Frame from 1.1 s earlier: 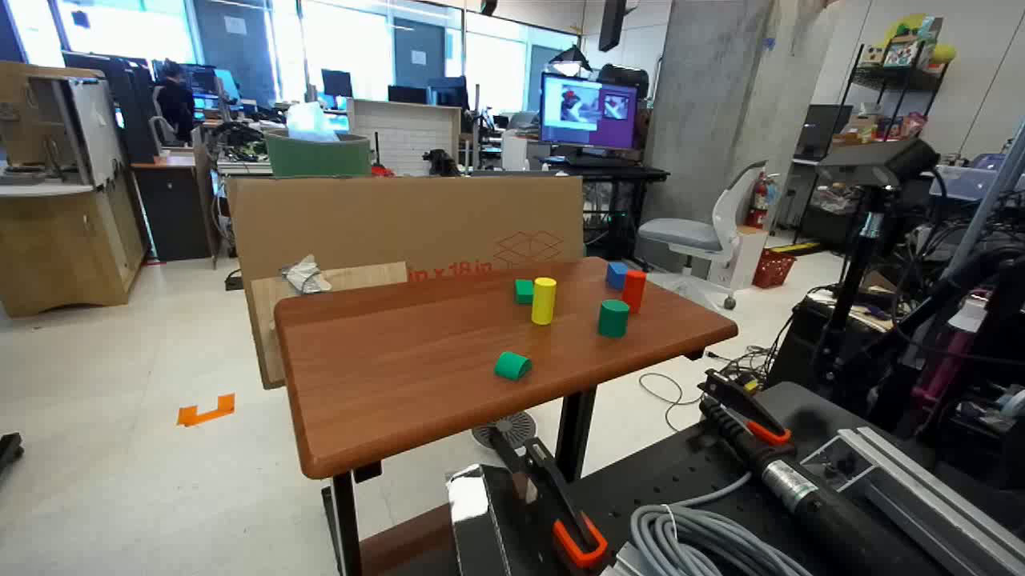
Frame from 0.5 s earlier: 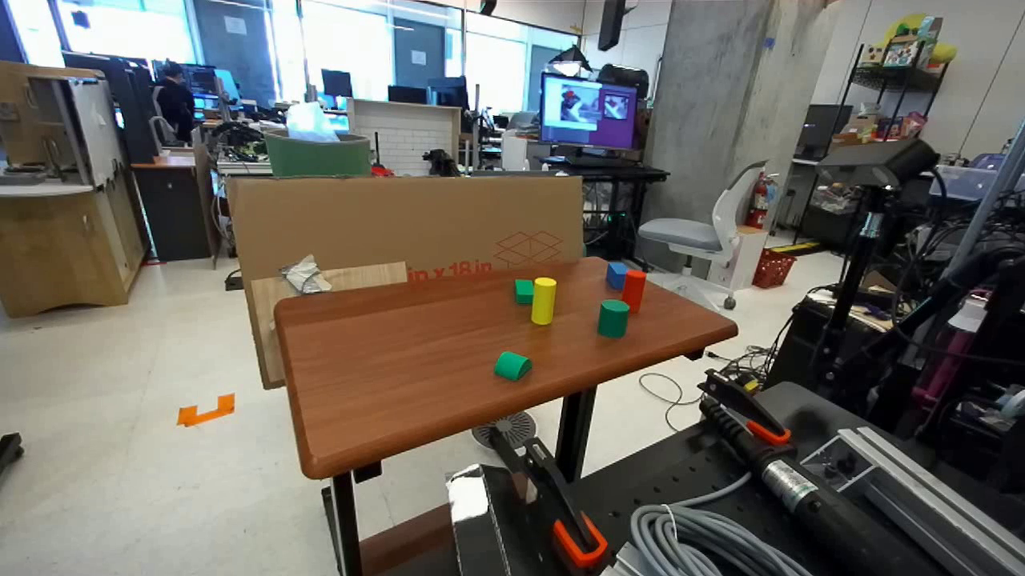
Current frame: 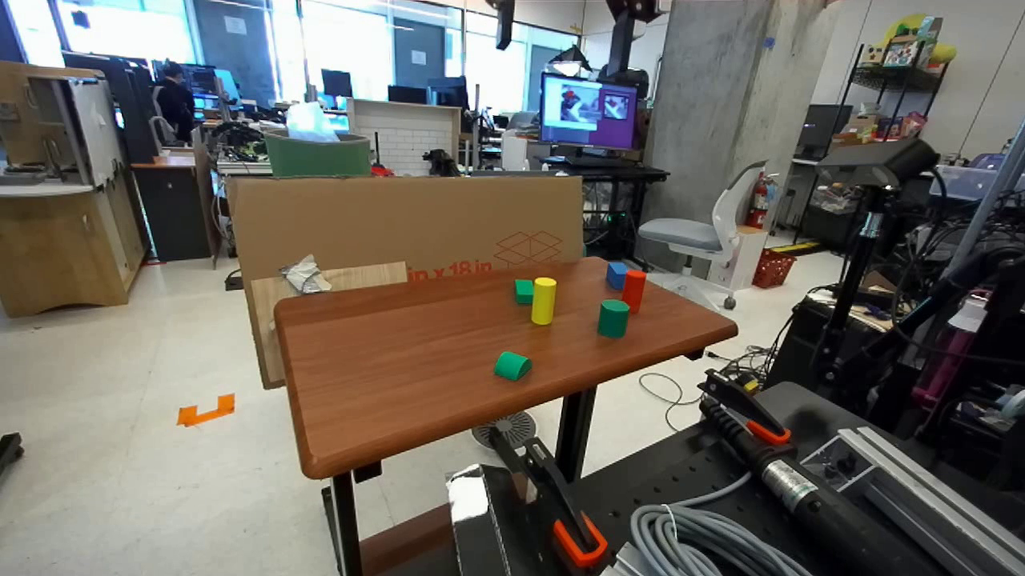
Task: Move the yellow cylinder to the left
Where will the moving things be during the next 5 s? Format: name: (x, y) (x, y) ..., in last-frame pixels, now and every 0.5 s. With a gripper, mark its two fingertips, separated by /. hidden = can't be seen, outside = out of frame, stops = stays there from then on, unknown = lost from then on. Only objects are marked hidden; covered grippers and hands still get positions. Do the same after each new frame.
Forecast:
yellow cylinder: (543, 301) (543, 301) (543, 301) (543, 301) (543, 301) (543, 301) (543, 301) (542, 297) (517, 273) (447, 270) (415, 314)
gripper: (616, 74)/(512, 51) (626, 172)/(540, 171) (622, 246)/(545, 251) (629, 279)/(561, 288) (617, 287)/(554, 295) (595, 288)/(535, 295) (575, 287)/(524, 295) (552, 293)/(532, 296) (527, 266)/(506, 266) (455, 260)/(429, 260) (428, 316)/(400, 319)

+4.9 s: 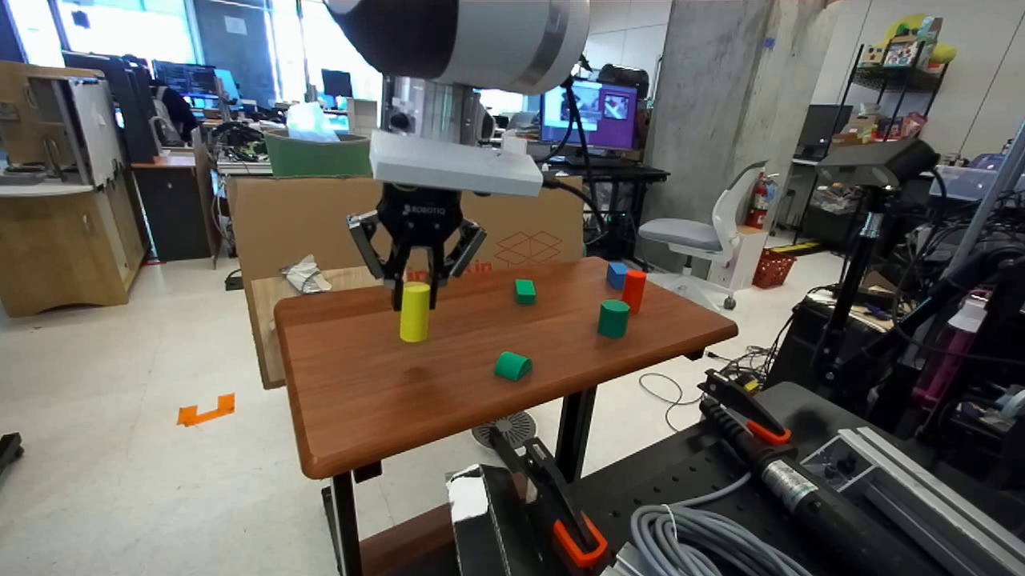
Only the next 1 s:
yellow cylinder: (415, 312) (414, 327) (413, 342)
gripper: (428, 307)/(400, 308) (425, 334)/(396, 338) (452, 302)/(387, 310)

